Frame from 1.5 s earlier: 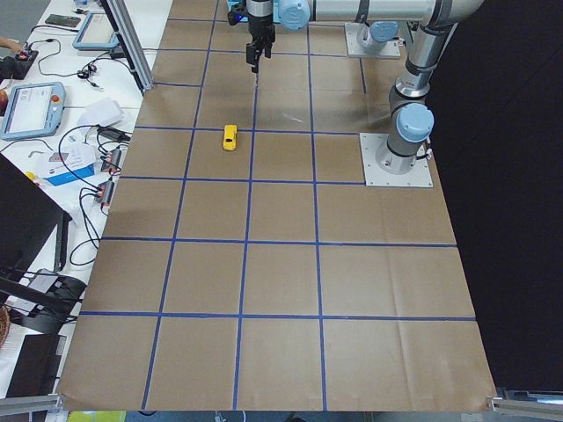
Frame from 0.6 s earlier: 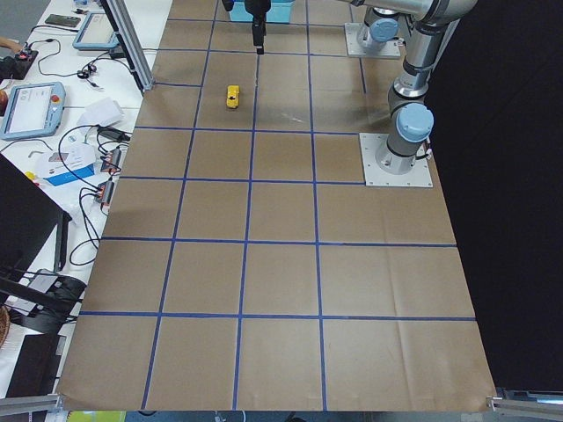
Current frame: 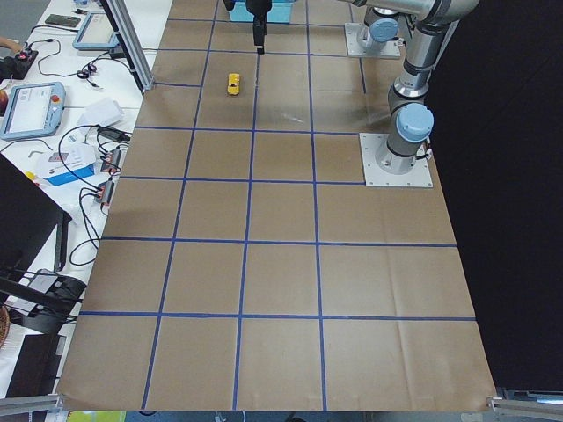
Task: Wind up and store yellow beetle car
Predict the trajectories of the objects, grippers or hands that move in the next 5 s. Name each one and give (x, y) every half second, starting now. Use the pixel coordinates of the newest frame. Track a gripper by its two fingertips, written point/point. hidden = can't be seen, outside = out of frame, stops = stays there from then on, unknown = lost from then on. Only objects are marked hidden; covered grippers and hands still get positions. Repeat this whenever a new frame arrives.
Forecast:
yellow beetle toy car: (233, 84) (233, 84) (233, 84) (233, 84) (233, 84) (233, 84) (233, 84) (233, 84) (233, 82) (230, 71) (226, 35)
robot's right gripper: outside outside (252, 9)/outside (240, 36)/(227, 26) (242, 58)/(223, 53) (240, 72)/(221, 68) (240, 77)/(220, 74) (243, 82)/(223, 79) (243, 85)/(229, 82) (236, 75)/(227, 73) (233, 34)/(224, 30)

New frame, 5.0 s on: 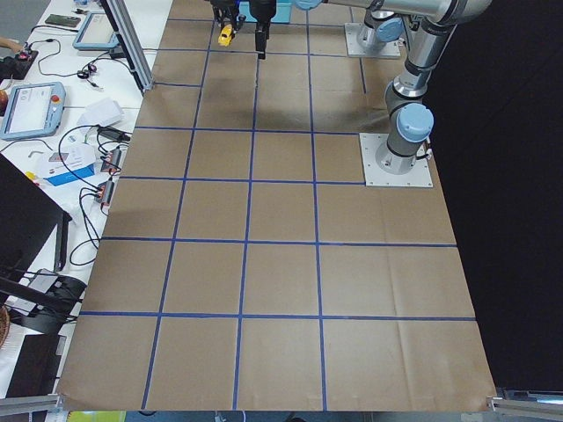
robot's right gripper: (233, 36)/(224, 32) outside outside outside outside outside (265, 2)/outside outside outside outside outside

